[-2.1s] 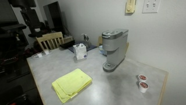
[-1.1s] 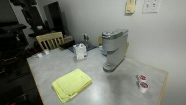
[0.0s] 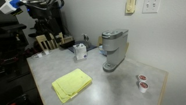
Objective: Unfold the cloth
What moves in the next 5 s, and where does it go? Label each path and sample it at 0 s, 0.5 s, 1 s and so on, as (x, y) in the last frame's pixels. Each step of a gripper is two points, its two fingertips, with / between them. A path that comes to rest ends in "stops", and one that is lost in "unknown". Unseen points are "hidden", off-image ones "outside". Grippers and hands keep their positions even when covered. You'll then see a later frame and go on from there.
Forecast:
gripper: (59, 42)/(50, 40) (60, 44)/(52, 42) (61, 52)/(54, 49) (69, 63)/(59, 57) (71, 70)/(60, 63) (70, 75)/(59, 67) (76, 81)/(66, 73) (82, 82)/(71, 74) (83, 81)/(72, 74) (81, 85)/(71, 77) (80, 91)/(70, 82)

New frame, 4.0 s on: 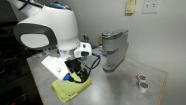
gripper: (83, 81)/(72, 74) (81, 85)/(71, 77) (80, 91)/(70, 82) (82, 91)/(73, 83) (83, 93)/(75, 84) (84, 93)/(77, 84) (83, 92)/(78, 86) (81, 90)/(81, 89) (81, 89)/(81, 89) (83, 90)/(80, 87) (85, 93)/(78, 84)

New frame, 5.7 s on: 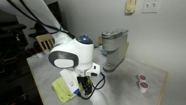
gripper: (86, 93)/(79, 84) (86, 93)/(79, 84) (86, 93)/(79, 83) (86, 93)/(79, 83) (85, 91)/(80, 85) (83, 88)/(82, 87) (83, 88)/(82, 87) (83, 85)/(83, 85) (82, 83)/(81, 82) (83, 84)/(78, 80) (85, 86)/(77, 78)

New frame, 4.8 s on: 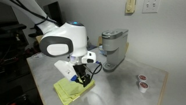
gripper: (85, 85)/(77, 79) (85, 88)/(77, 80) (86, 91)/(77, 82) (86, 92)/(78, 84) (84, 91)/(80, 86) (82, 89)/(82, 89) (83, 86)/(82, 86) (81, 83)/(81, 83) (79, 81)/(79, 81) (77, 77)/(77, 77) (75, 75)/(75, 74)

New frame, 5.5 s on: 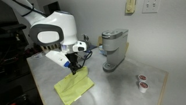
yellow cloth: (74, 85) (73, 84) (73, 83) (72, 82) (71, 81) (70, 80) (69, 80) stops
gripper: (74, 74)/(74, 73) (72, 72)/(72, 72) (71, 70)/(70, 70) (68, 69)/(68, 68) (64, 66)/(64, 66) (62, 64)/(62, 64) (61, 63)/(61, 63) (60, 63)/(60, 63) (60, 64)/(60, 64) (58, 64)/(57, 64) (58, 66)/(56, 64)

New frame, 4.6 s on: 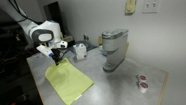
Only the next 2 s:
gripper: (57, 64)/(57, 64) (59, 66)/(56, 64) (61, 66)/(55, 62) stops

